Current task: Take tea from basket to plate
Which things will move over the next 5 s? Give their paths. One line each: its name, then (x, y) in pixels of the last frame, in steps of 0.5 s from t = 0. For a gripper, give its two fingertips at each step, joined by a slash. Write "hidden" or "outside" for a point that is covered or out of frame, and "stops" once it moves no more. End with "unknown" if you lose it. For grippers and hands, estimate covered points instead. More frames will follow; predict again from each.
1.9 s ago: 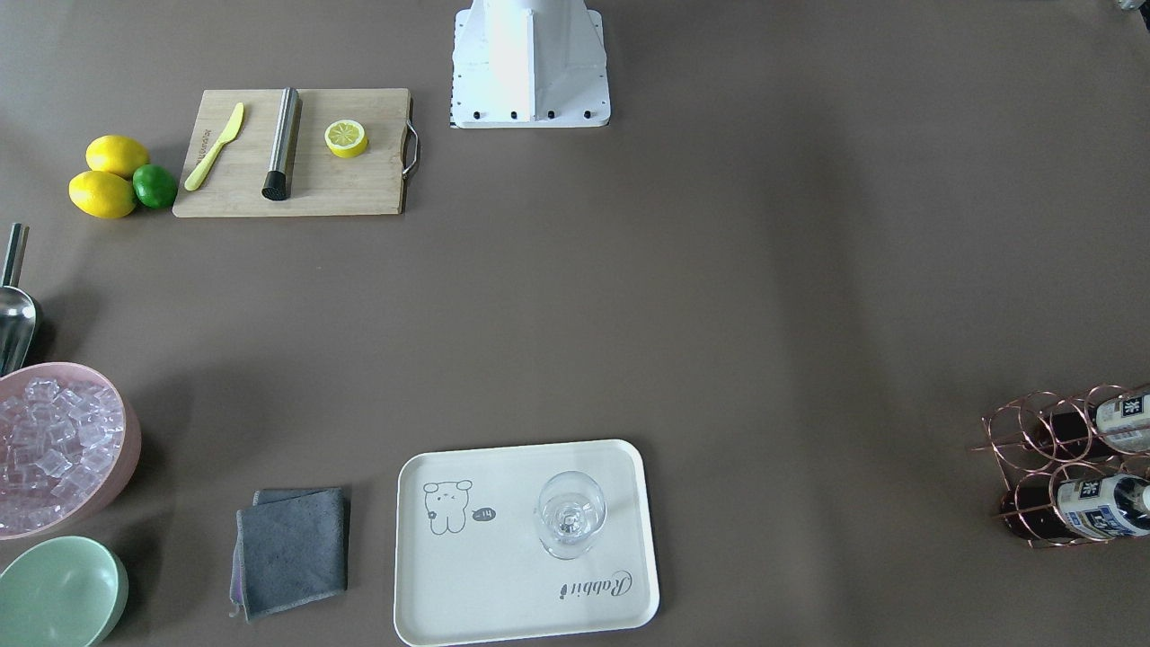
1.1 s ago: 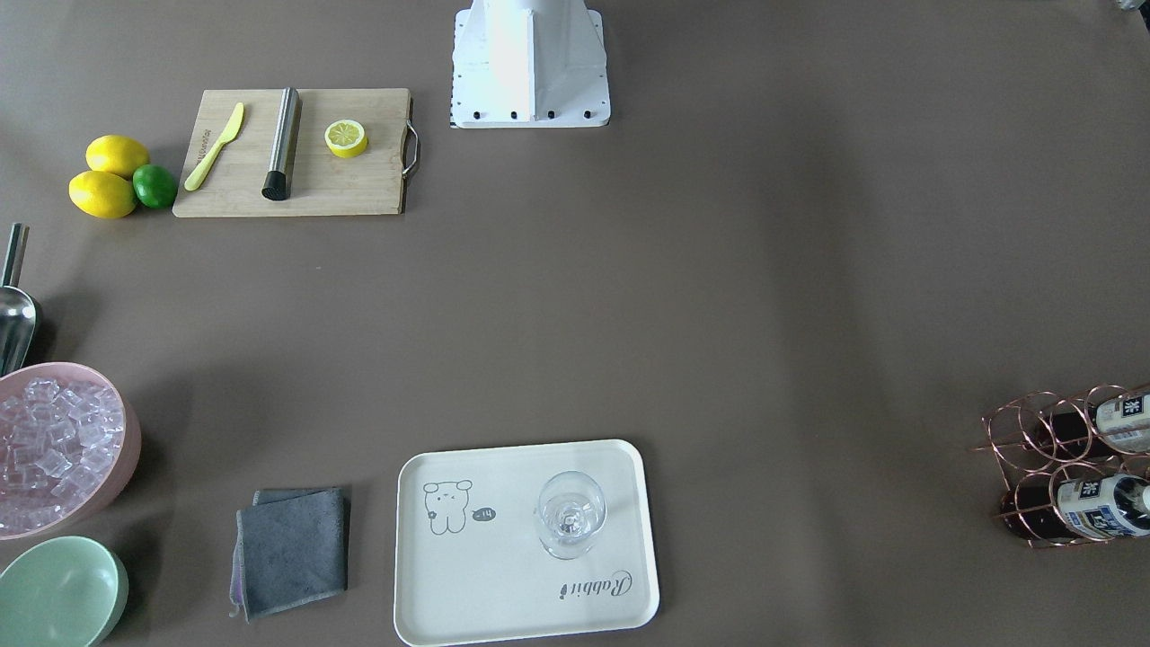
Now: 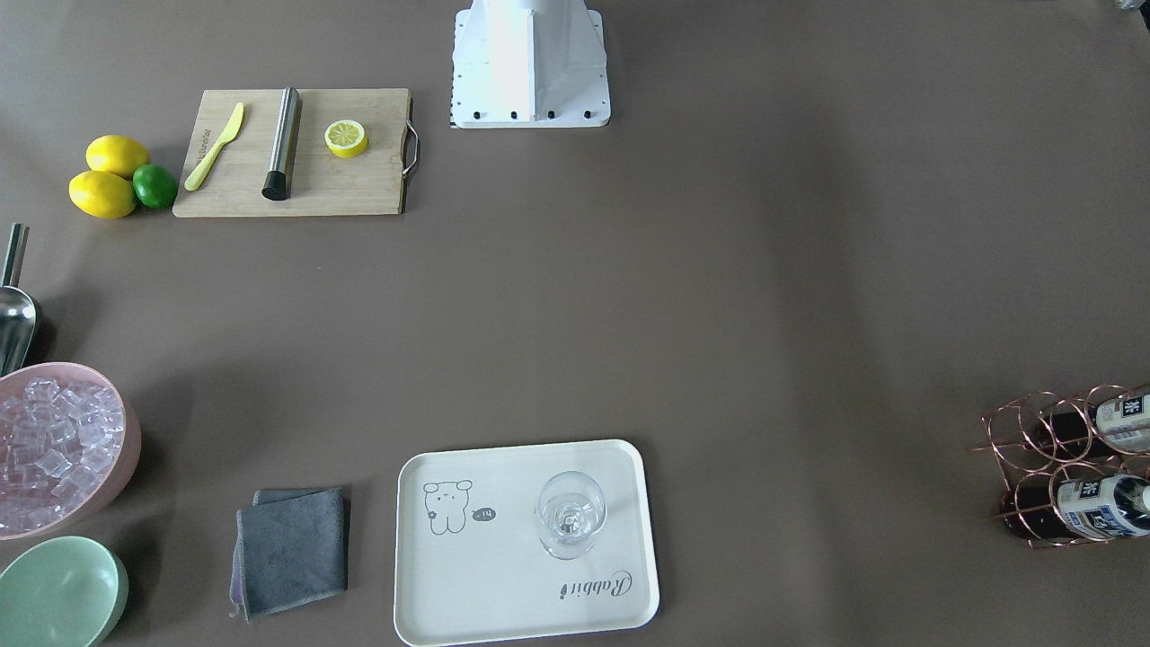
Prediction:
robot's right gripper: outside outside outside outside outside outside outside outside (109, 301)/(52, 361) (206, 313)/(159, 381) (272, 302)/(235, 376)

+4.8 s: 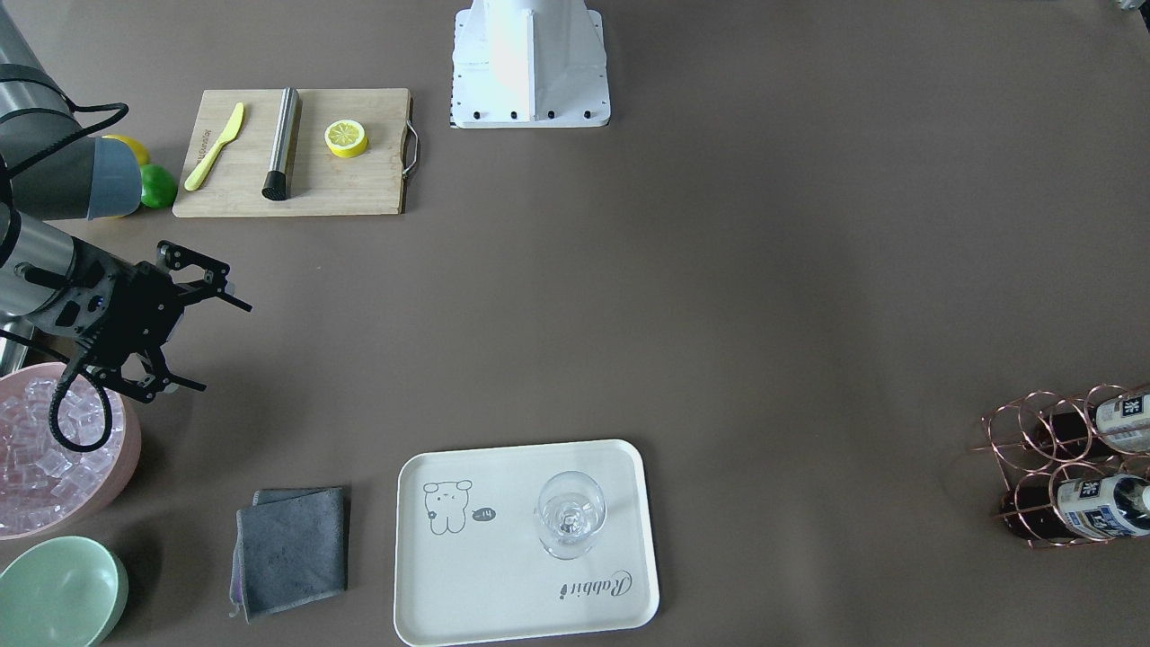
copper wire basket: (1089, 467) (1089, 463) (1087, 454) (1064, 405) (1008, 352) (799, 281) (634, 228) (588, 219) (542, 210) (533, 207) (532, 206)
white-capped tea bottle: (1082, 509) (1084, 505) (1082, 496) (1044, 443) (973, 387) (749, 322) (573, 271) (524, 256) (476, 242) (465, 238) (463, 236)
white-capped tea bottle: (1105, 428) (1107, 424) (1107, 416) (1086, 362) (1029, 306) (811, 240) (639, 190) (590, 183) (541, 176) (531, 174) (531, 173)
white-capped tea bottle: hidden hidden hidden hidden (1089, 395) (883, 313) (718, 251) (665, 240) (612, 230) (600, 228) (598, 227)
robot's left gripper: outside outside outside outside (1090, 200)/(1106, 217) (832, 169)/(842, 184) (650, 151)/(654, 165) (547, 134)/(549, 147) (510, 144)/(511, 156) stops
robot's right gripper: (245, 311)/(203, 383) (296, 280)/(268, 357) (328, 238)/(316, 314) (355, 224)/(347, 300) (388, 225)/(381, 300) (391, 220)/(385, 294) (386, 216)/(379, 290) (387, 213)/(380, 286) (390, 212)/(383, 285) (392, 211)/(384, 285) (394, 203)/(384, 279)

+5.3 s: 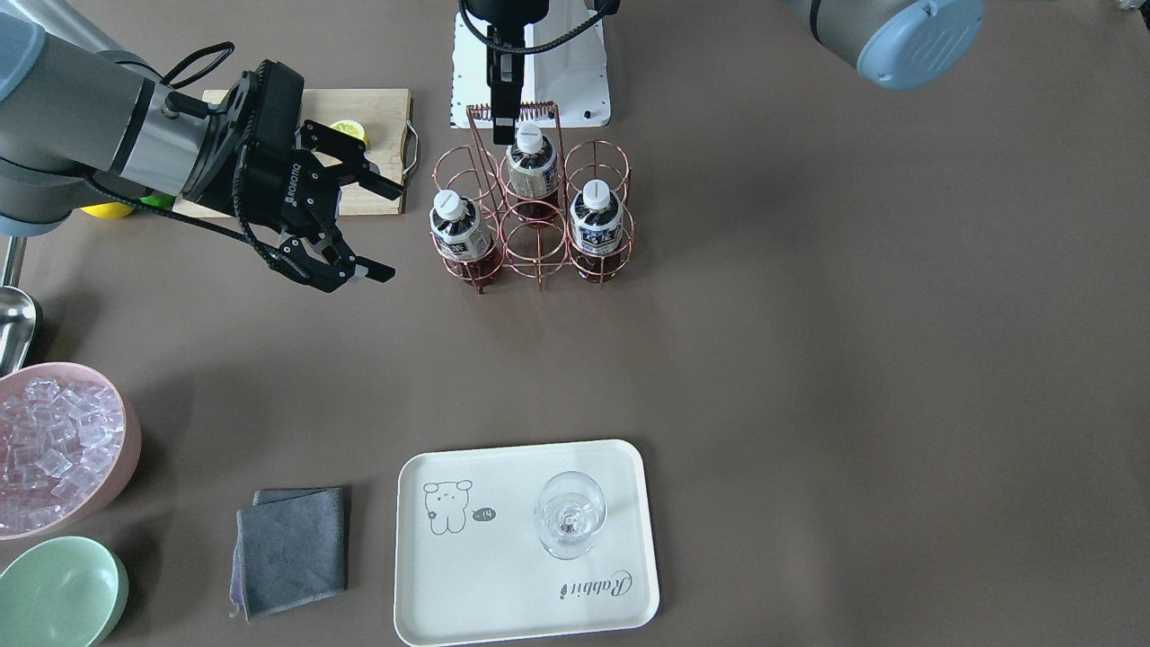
white-capped tea bottle: (462, 235) (464, 235) (465, 234) (467, 234) (467, 234) (467, 229) (467, 222) (466, 215) (454, 206) (409, 317) (365, 429)
white-capped tea bottle: (530, 173) (534, 173) (537, 173) (539, 174) (539, 174) (539, 174) (539, 174) (539, 174) (540, 175) (545, 183) (550, 191)
white-capped tea bottle: (597, 226) (600, 228) (601, 229) (602, 230) (602, 230) (602, 230) (602, 230) (602, 230) (602, 233) (606, 249) (610, 264)
robot's left gripper: (504, 139)/(504, 150) (511, 139)/(511, 150) (515, 141)/(515, 152) (515, 142)/(516, 153) (515, 142)/(516, 153) (515, 142)/(515, 153) (515, 143)/(516, 154) (517, 144)/(518, 155) (518, 144)/(518, 155) (520, 143)/(521, 154) (572, 118)/(573, 129)
robot's right gripper: (402, 196)/(394, 271) (427, 160)/(424, 233) (448, 163)/(444, 231) (463, 163)/(459, 229) (465, 161)/(461, 223) (469, 161)/(466, 218) (475, 178)/(474, 201) (472, 163)/(470, 188) (456, 139)/(451, 169) (388, 183)/(373, 217) (347, 369)/(316, 406)

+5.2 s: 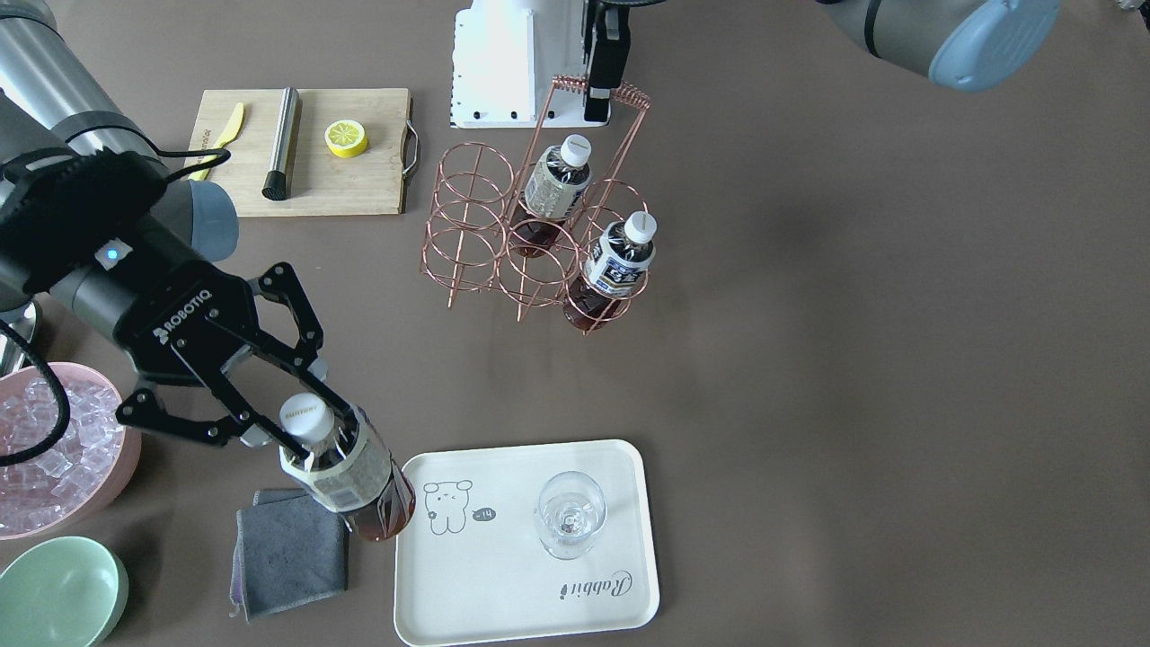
copper wire basket: (537, 223) (686, 303) (834, 384) (981, 459) (1099, 512) (1092, 522) (1085, 525) (1077, 523) (1069, 520) stops
white-capped tea bottle: (349, 469) (378, 495) (408, 522) (437, 535) (460, 516) stops
white-capped tea bottle: (552, 194) (701, 271) (850, 347) (1000, 420) (1124, 474) (1117, 484) (1112, 487) (1107, 485) stops
white-capped tea bottle: (611, 270) (772, 351) (933, 432) (1049, 491) hidden hidden hidden hidden (1139, 557) stops
robot's left gripper: (614, 121)/(615, 132) (751, 192)/(753, 205) (1011, 348)/(1021, 367) outside outside outside outside outside outside outside outside
robot's right gripper: (344, 440)/(308, 477) (386, 533)/(350, 562) (419, 539)/(388, 564) (452, 514)/(423, 537) (465, 497)/(429, 527) (450, 475)/(371, 546) (357, 439)/(281, 507) (277, 361)/(204, 411) (170, 314)/(101, 347) (41, 299)/outside outside

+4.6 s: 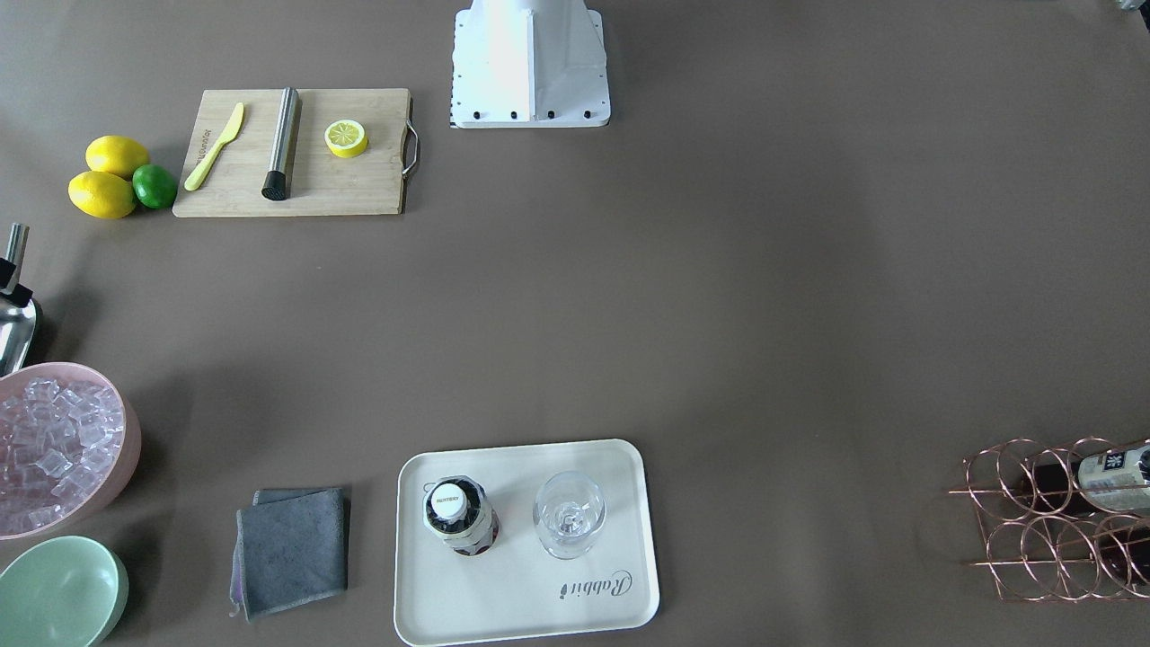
robot's left gripper: outside outside outside outside/(1146, 219) stops
robot's right gripper: (12, 305)/outside outside outside outside outside stops

